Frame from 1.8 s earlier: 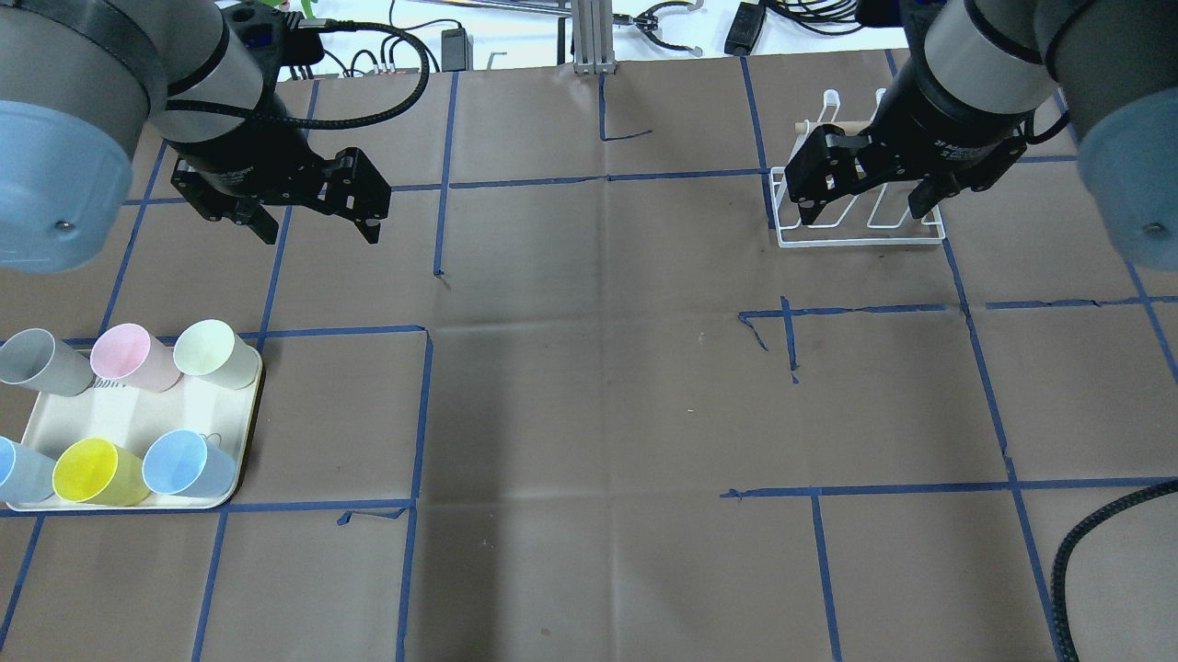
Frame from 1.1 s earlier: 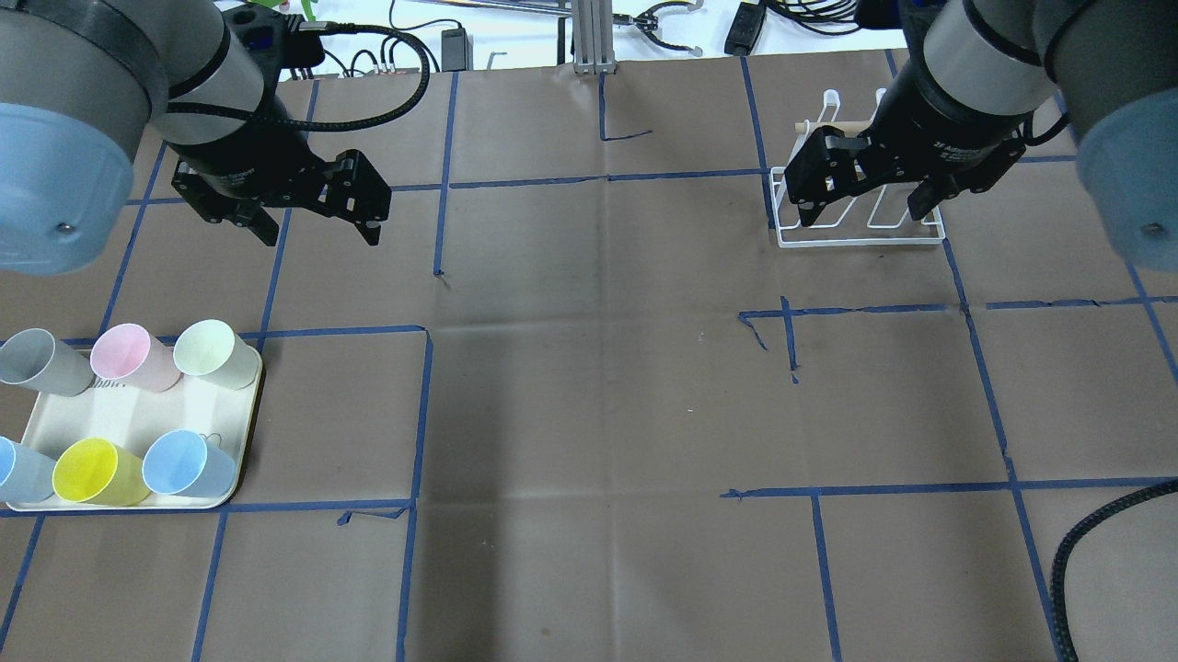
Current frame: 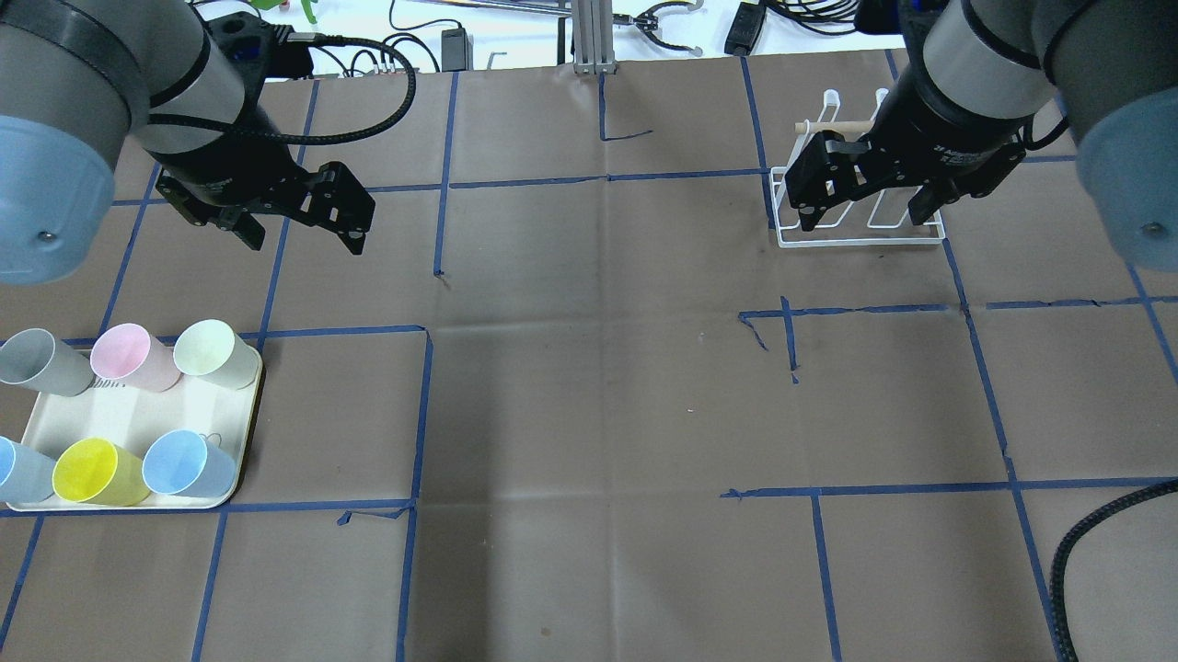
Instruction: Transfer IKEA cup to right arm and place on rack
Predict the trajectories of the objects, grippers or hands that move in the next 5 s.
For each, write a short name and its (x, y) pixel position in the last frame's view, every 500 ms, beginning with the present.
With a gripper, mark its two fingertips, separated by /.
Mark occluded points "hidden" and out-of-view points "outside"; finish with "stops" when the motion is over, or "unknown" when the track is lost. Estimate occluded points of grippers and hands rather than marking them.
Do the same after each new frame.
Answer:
pale white cup: (217, 355) (217, 355) (217, 355) (217, 355) (217, 355) (217, 355) (217, 356) (210, 356) (173, 328) (140, 259) (208, 181)
robot's left gripper: (262, 244)/(353, 247) (166, 287)/(251, 291) (100, 329)/(180, 333) (127, 327)/(202, 331) (171, 331)/(238, 334) (196, 361)/(260, 363) (208, 370)/(259, 372) (228, 368)/(233, 368) (192, 325)/(195, 325) (133, 253)/(135, 253) (178, 194)/(180, 195)

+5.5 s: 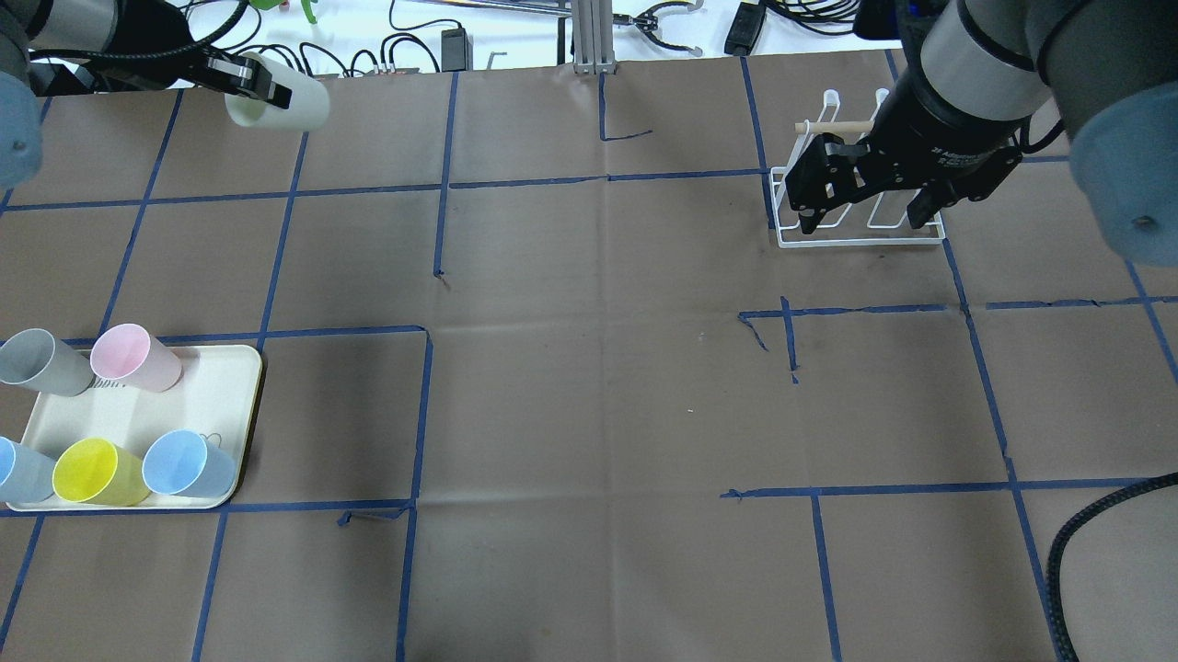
pale white cup: (278, 101) (387, 74) (482, 93) (555, 131) (584, 144) stops
robot's left gripper: (286, 99)/(287, 100) (390, 70)/(392, 70) (482, 117)/(483, 119) (557, 168)/(558, 170) (576, 175)/(577, 177) stops
robot's right gripper: (807, 225)/(905, 221) (807, 225)/(905, 221) (793, 214)/(890, 212) (758, 169)/(847, 187) (740, 65)/(805, 127) (718, 85)/(744, 168) (705, 104)/(723, 189) (674, 134)/(687, 221) (650, 140)/(663, 225) (621, 112)/(637, 196) (605, 103)/(623, 186)

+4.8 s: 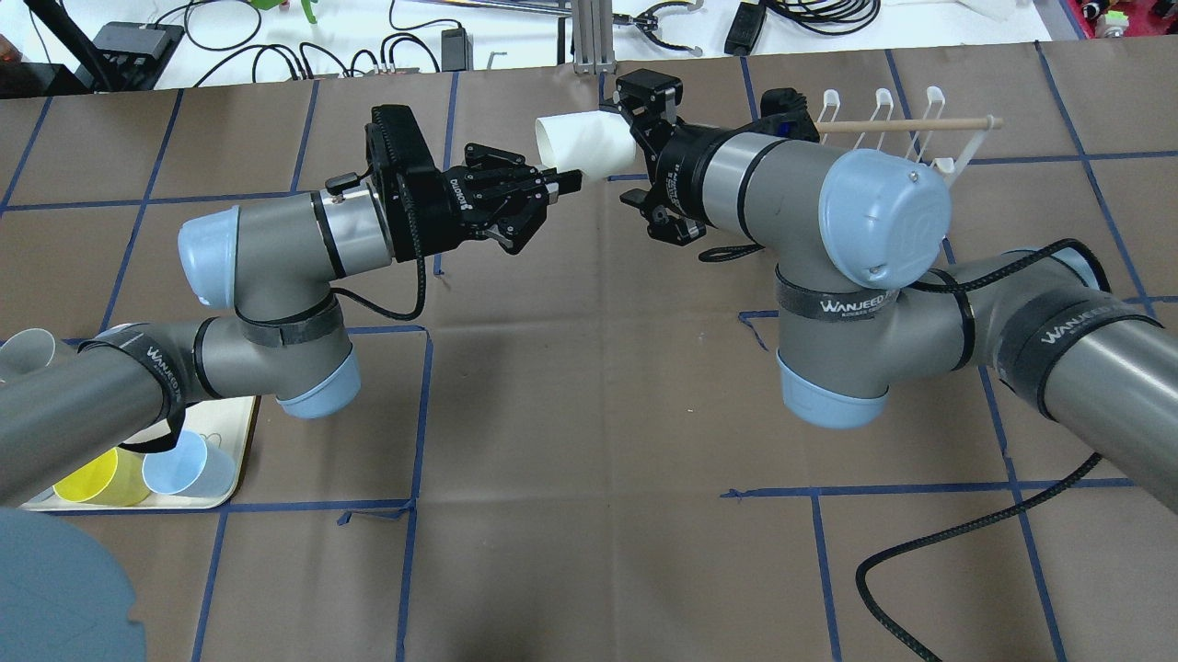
pale white cup: (587, 145) (587, 145) (587, 145) (586, 147) (585, 148) (585, 149) (588, 147) (629, 126) (707, 94) (786, 64) (830, 36)
robot's left gripper: (577, 175)/(578, 177) (577, 175)/(578, 177) (577, 176)/(578, 177) (577, 175)/(578, 177) (576, 173)/(579, 176) (564, 156)/(584, 186) (512, 134)/(547, 183) (427, 112)/(465, 153) (377, 108)/(432, 124) (382, 136)/(448, 141) (331, 212)/(410, 213)
robot's right gripper: (610, 107)/(627, 190) (597, 97)/(616, 179) (589, 100)/(608, 181) (586, 108)/(603, 176) (585, 114)/(599, 171) (585, 113)/(599, 171) (586, 111)/(601, 169) (624, 83)/(639, 140) (702, 54)/(731, 98) (780, 18)/(828, 36) outside

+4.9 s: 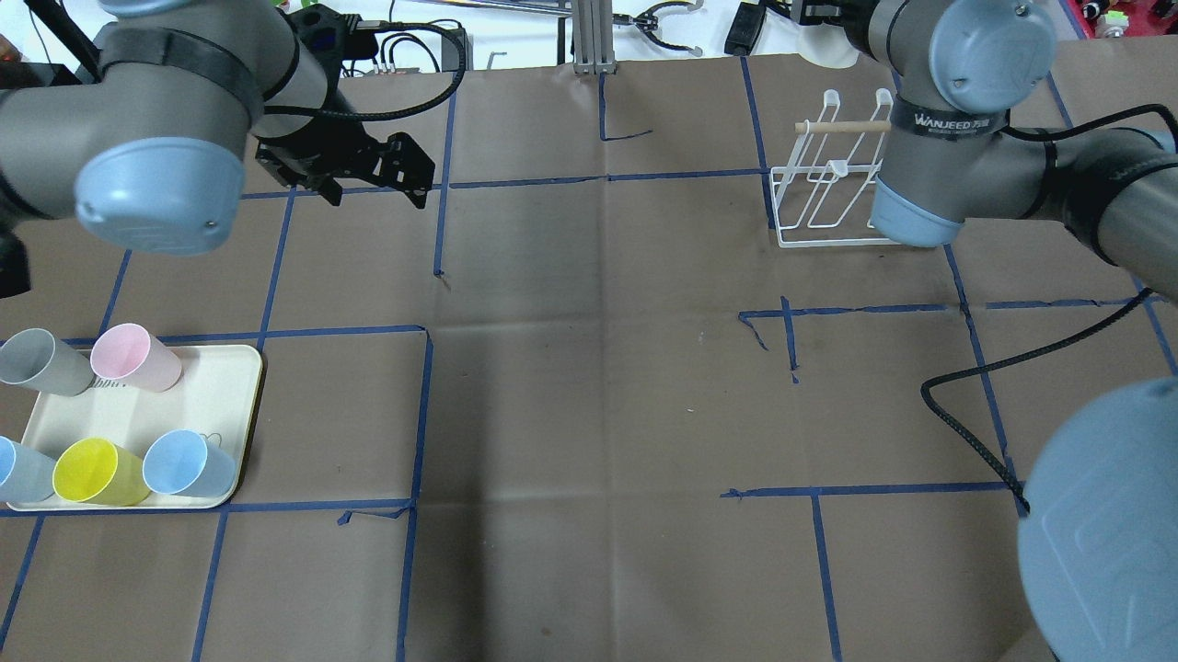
pale white cup: (828, 35) (845, 41) (841, 65) (831, 94) (829, 111) (828, 123) (828, 123) (828, 123) hidden hidden (828, 123)
light blue cup: (188, 465) (188, 465) (188, 465) (188, 465) (188, 465) (188, 465) (188, 465) (188, 465) (187, 466) (182, 459) (167, 427)
robot's left gripper: (339, 202)/(416, 204) (279, 267)/(366, 265) (225, 290)/(316, 291) (135, 373)/(224, 374) (66, 432)/(148, 433) (78, 440)/(156, 439) (130, 452)/(202, 451) (158, 464)/(226, 463) (165, 464)/(227, 463) (187, 469)/(209, 469) (187, 447)/(189, 447)
robot's right gripper: outside (828, 4)/outside (823, 30)/(875, 23) (815, 57)/(865, 52) (803, 60)/(869, 52) (802, 57)/(871, 48) (781, 33)/(854, 22) outside outside/(738, 7) outside/(677, 41) outside/(636, 65)

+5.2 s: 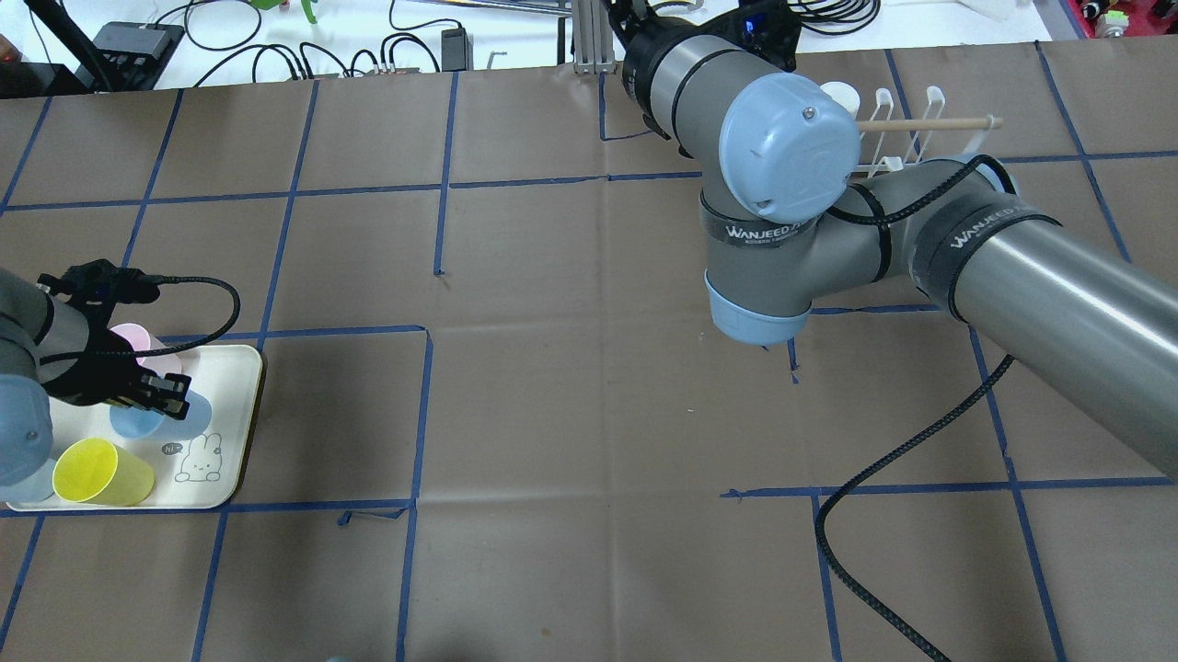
light blue cup: (160, 412) (102, 311) (109, 206) (214, 116) (328, 54) (427, 76) (490, 99) (541, 103) (558, 106) (565, 113) (567, 119)
robot's left gripper: (180, 413)/(182, 413) (108, 304)/(110, 304) (127, 202)/(129, 202) (226, 98)/(227, 99) (323, 62)/(324, 63) (424, 108)/(425, 109) (480, 125)/(481, 126) (535, 131)/(536, 133) (546, 130)/(546, 131) (556, 140)/(557, 141) (557, 144)/(558, 145)
robot's right gripper: outside/(631, 73) outside/(630, 79) outside/(633, 85) (646, 51)/(657, 138) (624, 69)/(635, 155) (628, 68)/(638, 155) (638, 74)/(646, 159) (617, 88)/(627, 169) (609, 71)/(618, 155) (591, 67)/(601, 149) (580, 67)/(591, 147)

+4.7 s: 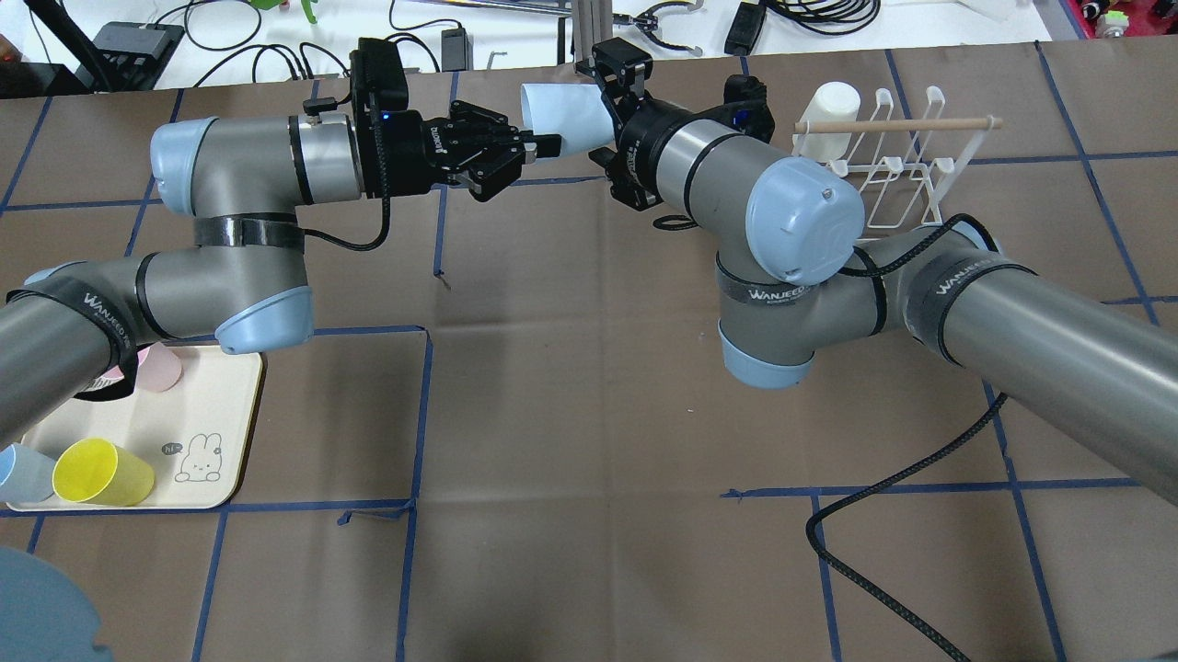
light blue cup: (567, 118) (567, 119) (567, 120) (565, 120) (563, 119) (568, 116) (627, 85) (708, 43) (804, 33) (874, 35) (937, 39)
robot's left gripper: (557, 143)/(558, 144) (558, 144)/(558, 145) (557, 143)/(558, 144) (557, 140)/(558, 142) (542, 125)/(558, 152) (510, 108)/(538, 152) (415, 90)/(449, 129) (343, 109)/(395, 134) (313, 147)/(377, 156) (286, 188)/(362, 191) (266, 219)/(354, 218)
robot's right gripper: (587, 67)/(597, 148) (576, 68)/(588, 148) (569, 76)/(580, 148) (565, 83)/(574, 142) (564, 83)/(574, 142) (568, 81)/(577, 140) (627, 49)/(635, 108) outside/(728, 50) outside/(840, 17) outside/(946, 2) (937, 12)/(993, 7)

